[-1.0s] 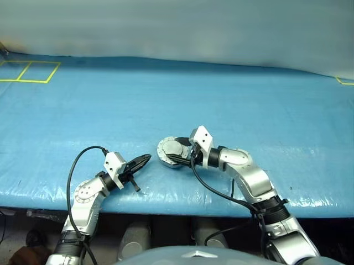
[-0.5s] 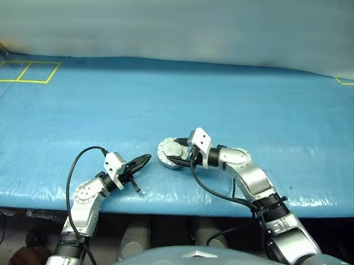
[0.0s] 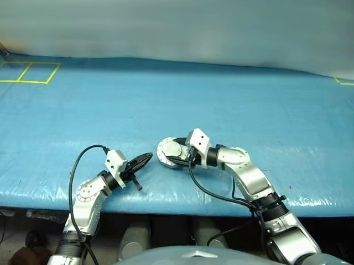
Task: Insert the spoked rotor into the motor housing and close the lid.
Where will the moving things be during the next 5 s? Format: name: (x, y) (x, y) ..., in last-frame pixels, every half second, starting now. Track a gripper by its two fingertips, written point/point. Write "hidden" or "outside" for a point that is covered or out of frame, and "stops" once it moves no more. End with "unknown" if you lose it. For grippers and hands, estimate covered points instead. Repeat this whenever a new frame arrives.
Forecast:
round silver motor housing: (173, 152) (173, 152) (174, 153) (174, 153) (174, 152) (173, 152) (172, 150) (171, 147) (170, 137) (170, 126) (166, 122)
left gripper: (152, 153)/(153, 155) (158, 150)/(159, 152) (163, 151)/(163, 153) (163, 152)/(163, 154) (163, 152)/(163, 154) (163, 152)/(163, 154) (162, 152)/(162, 154) (160, 148)/(160, 151) (156, 138)/(155, 142) (151, 128)/(151, 133) (151, 121)/(152, 131)
right gripper: (166, 157)/(173, 140) (166, 157)/(173, 140) (166, 157)/(174, 140) (170, 136)/(186, 123) (177, 145)/(181, 147) (178, 148)/(180, 154) (180, 146)/(181, 153) (180, 144)/(182, 150) (181, 134)/(182, 141) (182, 123)/(182, 131) (179, 120)/(180, 129)

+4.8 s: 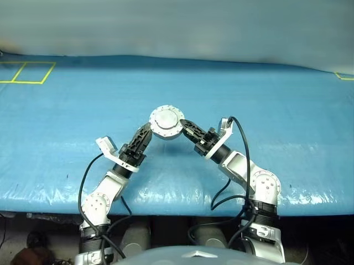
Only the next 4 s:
round silver motor housing: (167, 122) (165, 123) (160, 127) (155, 128) (155, 128) (155, 130) (143, 130) (123, 127) (116, 126)
left gripper: (150, 123)/(152, 131) (152, 120)/(154, 131) (159, 122)/(158, 134) (158, 120)/(157, 133) (154, 119)/(155, 131) (154, 121)/(154, 133) (142, 122)/(142, 132) (121, 116)/(123, 126) (99, 115)/(102, 122)
right gripper: (180, 120)/(181, 128) (178, 121)/(180, 129) (173, 124)/(175, 132) (169, 125)/(172, 133) (169, 125)/(172, 133) (170, 123)/(173, 132) (175, 116)/(179, 125) (178, 112)/(181, 122) (173, 117)/(177, 127)

